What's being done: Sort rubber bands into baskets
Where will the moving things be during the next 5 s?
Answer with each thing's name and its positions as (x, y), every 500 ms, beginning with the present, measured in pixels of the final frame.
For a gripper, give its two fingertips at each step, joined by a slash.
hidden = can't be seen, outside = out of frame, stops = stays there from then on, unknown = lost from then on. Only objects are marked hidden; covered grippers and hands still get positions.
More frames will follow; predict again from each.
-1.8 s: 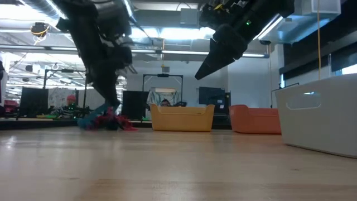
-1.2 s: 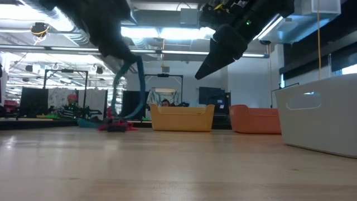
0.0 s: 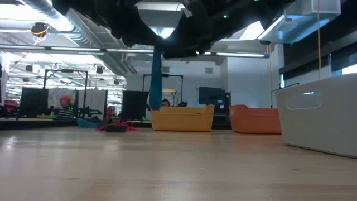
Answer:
blue rubber band: (156, 78) (166, 63) (161, 58) (163, 61) (172, 71) (182, 80) (189, 93) (188, 102) hidden hidden hidden
robot's left gripper: (161, 43)/(161, 42) (166, 23)/(165, 22) (167, 21)/(167, 20) (168, 28)/(166, 24) (148, 43)/(144, 39) (139, 64)/(136, 61) (140, 65)/(138, 62) (141, 63)/(140, 60) (141, 64)/(140, 61) (141, 64)/(140, 61) (135, 71)/(136, 69)
robot's right gripper: (157, 51)/(165, 57) (153, 46)/(158, 51) (156, 52)/(156, 52) (157, 55)/(157, 55) (168, 63)/(169, 62) (179, 74)/(180, 73) (186, 87)/(187, 87) (185, 98)/(187, 98) (184, 89)/(191, 90) (190, 71)/(196, 74) (188, 68)/(192, 70)

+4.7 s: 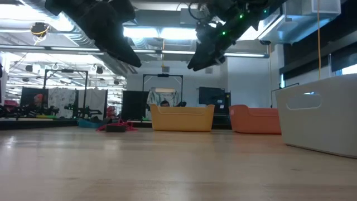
long black rubber band: (116, 128) (116, 128) (116, 128) (117, 129) (119, 129) (118, 129) (117, 129) (122, 120) (138, 99) (142, 83) (153, 71)
red rubber band: (115, 126) (115, 126) (115, 126) (116, 126) (116, 127) (116, 127) (118, 127) (121, 123) (107, 131) (101, 133) (101, 133)
robot's left gripper: (140, 66)/(138, 62) (131, 75)/(134, 74) (122, 102)/(124, 103) (115, 120)/(118, 122) (117, 129)/(120, 129) (123, 121)/(125, 121) (117, 131)/(118, 131) (131, 114)/(131, 114) (144, 71)/(144, 71) (153, 54)/(153, 54) (163, 42)/(163, 42)
robot's right gripper: (189, 67)/(195, 70) (186, 70)/(189, 72) (184, 68)/(187, 70) (184, 68)/(187, 71) (184, 69)/(187, 71) (185, 69)/(187, 71) (185, 69)/(187, 71) (186, 70)/(188, 72) (186, 71)/(188, 73) (180, 74)/(183, 78) (158, 62)/(163, 68)

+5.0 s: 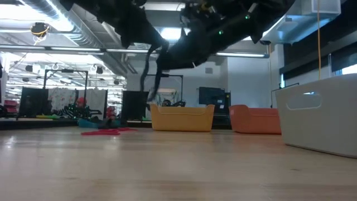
long black rubber band: (153, 71) (156, 70) (158, 68) (161, 67) (158, 66) (164, 59) (188, 48) (262, 43) (322, 70) hidden hidden
robot's left gripper: (163, 42)/(163, 42) (169, 37)/(170, 36) (169, 37)/(170, 36) (170, 36)/(170, 35) (170, 36)/(170, 36) (170, 32)/(170, 29) (157, 33)/(156, 26) (155, 35)/(155, 28) (155, 36)/(154, 29) (155, 36)/(154, 29) (149, 47)/(148, 42)
robot's right gripper: (158, 62)/(163, 68) (163, 72)/(169, 74) (165, 73)/(172, 72) (145, 62)/(151, 67) (149, 66)/(150, 66) (148, 64)/(148, 64) (178, 37)/(178, 37) (253, 33)/(253, 34) (316, 66)/(316, 66) outside/(351, 85) (316, 62)/(307, 70)

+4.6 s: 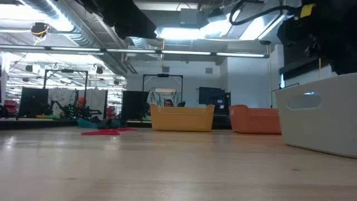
small black rubber band: (104, 124) (104, 124) (104, 124) (104, 124) (104, 124) (104, 124) (104, 125) (125, 94) (152, 54) (162, 31) (166, 24)
robot's left gripper: (155, 36)/(154, 29) (146, 53)/(146, 48) (123, 78)/(129, 78) (103, 101)/(110, 102) (100, 114)/(108, 114) (101, 119)/(108, 118) (105, 123)/(109, 124) (122, 104)/(123, 104) (152, 50)/(152, 50) (162, 25)/(162, 25) (164, 20)/(164, 20)
robot's right gripper: outside/(353, 85) (287, 59)/(280, 65) (226, 61)/(225, 61) (212, 66)/(213, 66) (212, 67)/(213, 67) (212, 67)/(213, 67) (212, 67)/(213, 67) (206, 61)/(207, 62) (184, 48)/(187, 55) (161, 29)/(164, 41) (158, 30)/(159, 34)

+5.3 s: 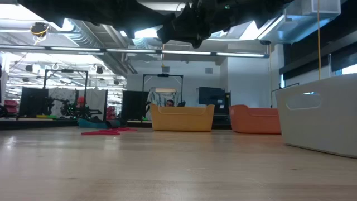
small black rubber band: (168, 24) (190, 22) (255, 49) (320, 75) hidden hidden hidden hidden hidden hidden hidden
robot's left gripper: (165, 20)/(164, 19) (153, 30)/(150, 25) (147, 34)/(144, 29) (147, 35)/(145, 29) (146, 41)/(144, 37) (134, 71)/(138, 69) (118, 103)/(125, 102) (110, 120)/(117, 121) (111, 122)/(117, 124) (114, 124)/(114, 124) (117, 111)/(118, 111)
robot's right gripper: (159, 34)/(159, 35) (183, 33)/(183, 34) (264, 59)/(263, 59) (324, 85)/(322, 86) outside/(338, 92) (277, 61)/(269, 67) (247, 56)/(245, 58) (247, 56)/(245, 58) (250, 66)/(247, 66) stops

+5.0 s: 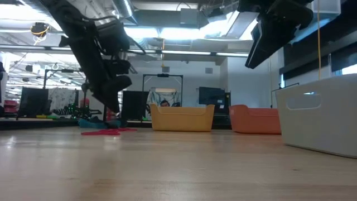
small black rubber band: (112, 125) (112, 125) (113, 125) (120, 112) (126, 98) (134, 84) (145, 67) (156, 51) (165, 38) stops
robot's left gripper: (117, 111)/(118, 111) (104, 118)/(112, 119) (110, 125)/(118, 125) (117, 128)/(123, 129) (124, 120)/(124, 120) (140, 81)/(140, 81) (160, 43)/(160, 43) (167, 40)/(167, 40) stops
robot's right gripper: (250, 67)/(247, 67) (250, 67)/(247, 67) (248, 66)/(245, 66) (247, 65)/(244, 65) (247, 65)/(244, 65) (230, 52)/(227, 53) (191, 30)/(188, 33) (169, 18)/(168, 30) (160, 26)/(163, 38) (157, 25)/(158, 27) (158, 27)/(158, 27)

